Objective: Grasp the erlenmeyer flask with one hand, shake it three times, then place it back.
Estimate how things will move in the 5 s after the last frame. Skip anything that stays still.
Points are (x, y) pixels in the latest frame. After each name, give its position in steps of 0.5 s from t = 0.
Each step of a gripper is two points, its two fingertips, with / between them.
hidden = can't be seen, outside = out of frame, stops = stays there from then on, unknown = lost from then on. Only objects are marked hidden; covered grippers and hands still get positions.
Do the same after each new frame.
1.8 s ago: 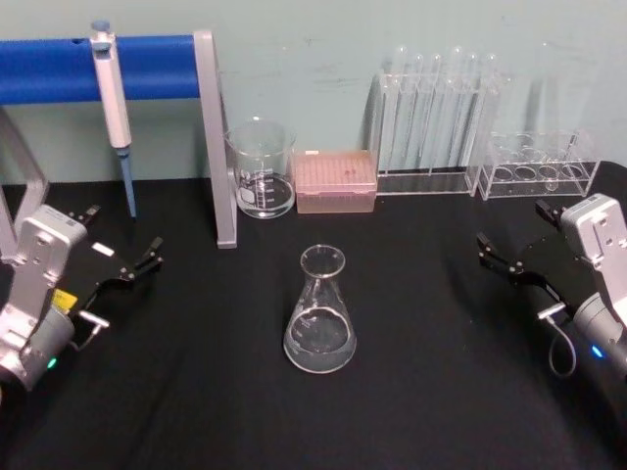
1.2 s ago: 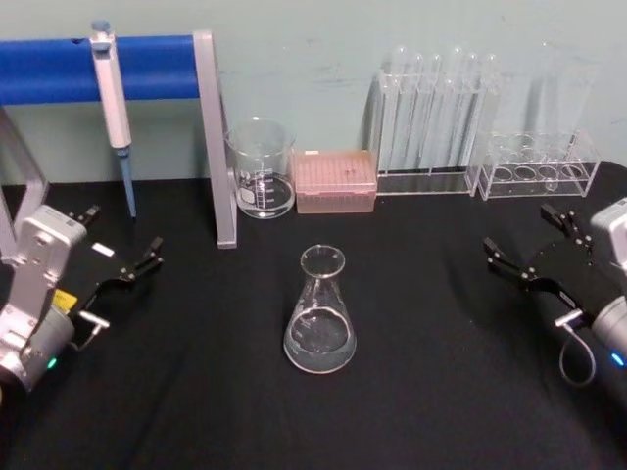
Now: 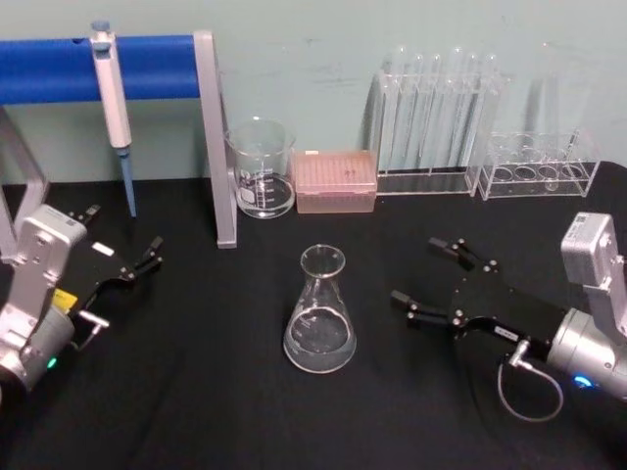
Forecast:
robot's right gripper: (399, 296)/(435, 247) (365, 310)/(394, 257) (339, 312)/(363, 259) (320, 301)/(343, 249) (312, 296)/(333, 245) (305, 296)/(326, 245) (303, 298)/(324, 246) (303, 299)/(324, 247) (304, 299)/(324, 247) (304, 299)/(324, 247) (305, 292)/(321, 253)

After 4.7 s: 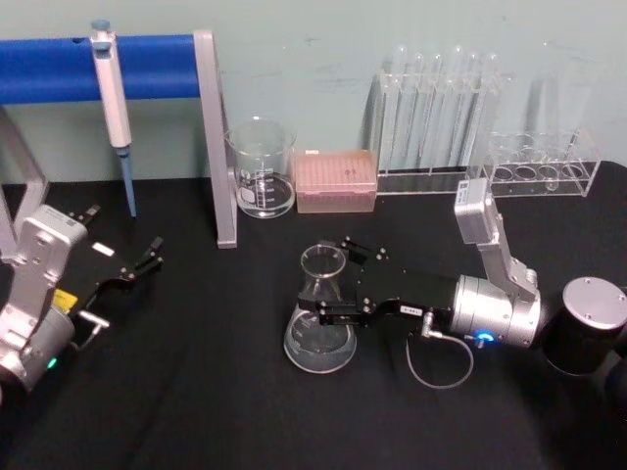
glass erlenmeyer flask: (320, 312) (320, 313) (320, 313) (320, 313) (336, 268) (351, 223) (373, 195) (372, 197) (315, 237) (274, 265) (321, 227)
robot's right gripper: (304, 298)/(324, 248) (307, 286)/(318, 258) (308, 284)/(318, 260) (308, 284)/(317, 260) (314, 242)/(325, 219) (342, 182)/(355, 159) (378, 152)/(395, 132) (383, 151)/(400, 132) (306, 198)/(317, 173) (259, 238)/(266, 210) (316, 186)/(330, 163)

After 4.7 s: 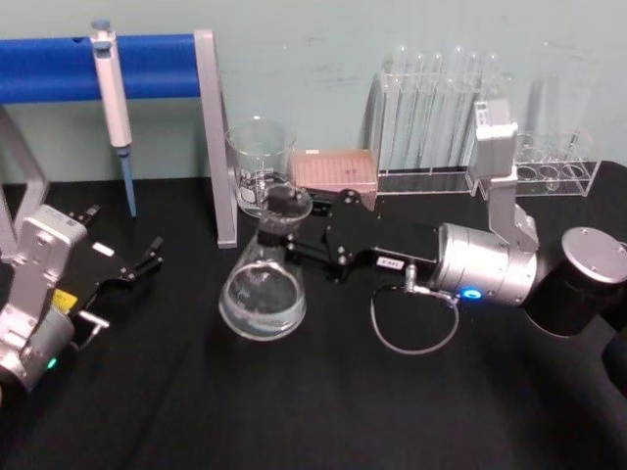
glass erlenmeyer flask: (268, 267) (361, 208) (443, 188) (402, 209) (303, 264) (329, 252) (386, 224) (443, 196) (375, 224) (330, 249) (322, 268)
robot's right gripper: (265, 228)/(273, 201) (371, 160)/(388, 140) (463, 142)/(484, 127) (399, 165)/(417, 148) (289, 226)/(300, 202) (277, 230)/(287, 205) (383, 169)/(399, 150) (446, 153)/(465, 136) (381, 173)/(397, 154) (319, 211)/(331, 189) (316, 228)/(329, 205)

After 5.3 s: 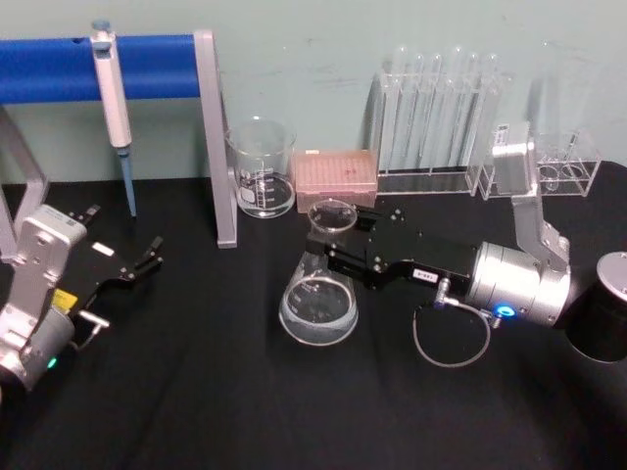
glass erlenmeyer flask: (322, 277) (324, 293) (325, 308) (326, 316) (326, 321) (326, 321) (326, 322) stops
robot's right gripper: (314, 239)/(326, 217) (314, 258)/(325, 236) (313, 273)/(323, 252) (313, 283)/(324, 262) (314, 287)/(324, 266) (314, 288)/(324, 267) (314, 289)/(325, 268) (311, 297)/(327, 265) (309, 304)/(332, 258) (309, 303)/(332, 257) (313, 312)/(334, 264)

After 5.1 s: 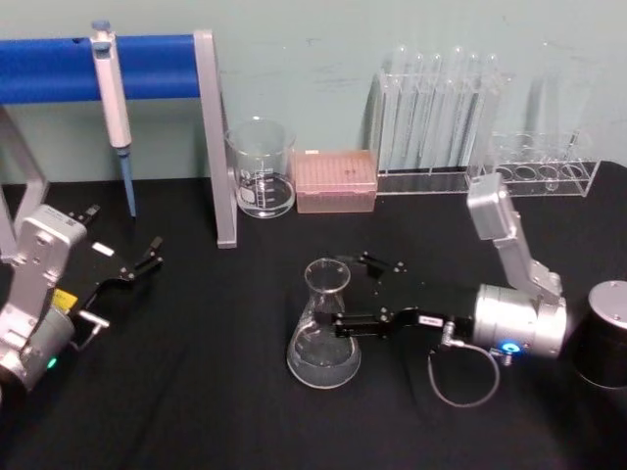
robot's right gripper: (319, 311)/(341, 264) (375, 301)/(400, 256) (416, 226)/(459, 194) (404, 237)/(450, 213) stops

